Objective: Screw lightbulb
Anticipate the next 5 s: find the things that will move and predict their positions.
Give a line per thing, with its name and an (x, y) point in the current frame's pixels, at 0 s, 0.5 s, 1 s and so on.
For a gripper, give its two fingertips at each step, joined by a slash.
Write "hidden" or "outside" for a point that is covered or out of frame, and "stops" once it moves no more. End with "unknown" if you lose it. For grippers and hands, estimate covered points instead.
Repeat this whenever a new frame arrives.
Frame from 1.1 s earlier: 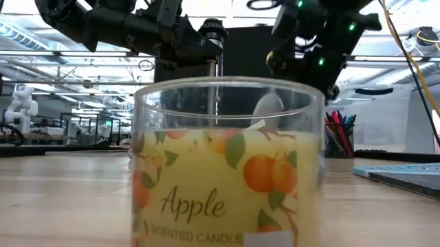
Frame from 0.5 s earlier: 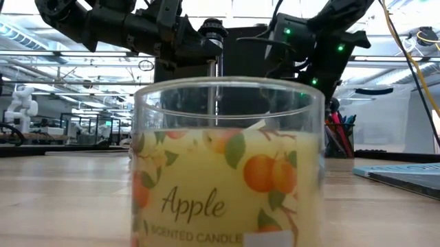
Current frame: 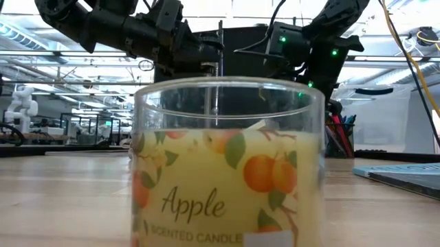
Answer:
white light bulb: (289, 142) (289, 142) (290, 142) (291, 143) (293, 143) (294, 143) (291, 143) (281, 142) (273, 142) (268, 142) (273, 141)
robot's left gripper: (215, 66)/(219, 58) (215, 63)/(222, 50) (211, 68)/(219, 57) (216, 67)/(222, 54) (217, 68)/(222, 54) (182, 86)/(184, 79) (159, 76)/(156, 63) (136, 62)/(134, 59) (119, 56)/(119, 56) (111, 53)/(111, 53) (110, 56)/(110, 56)
robot's right gripper: (288, 149)/(297, 146) (288, 149)/(297, 146) (289, 149)/(298, 146) (292, 150)/(301, 147) (295, 151)/(304, 148) (299, 154)/(307, 150) (297, 155)/(304, 151) (289, 152)/(298, 147) (285, 112)/(292, 107) (322, 74)/(323, 74) (342, 44)/(342, 44)

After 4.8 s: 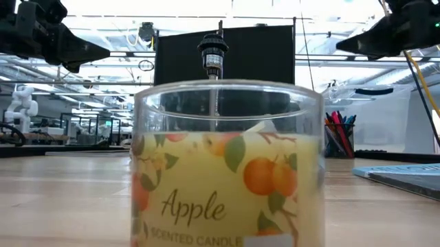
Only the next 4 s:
white light bulb: (267, 142) (283, 139) (317, 139) (326, 139) (331, 139) stops
robot's right gripper: (334, 50)/(334, 50) (351, 49)/(351, 49) (356, 51)/(356, 51) (364, 46)/(364, 46) (368, 39)/(368, 39) stops

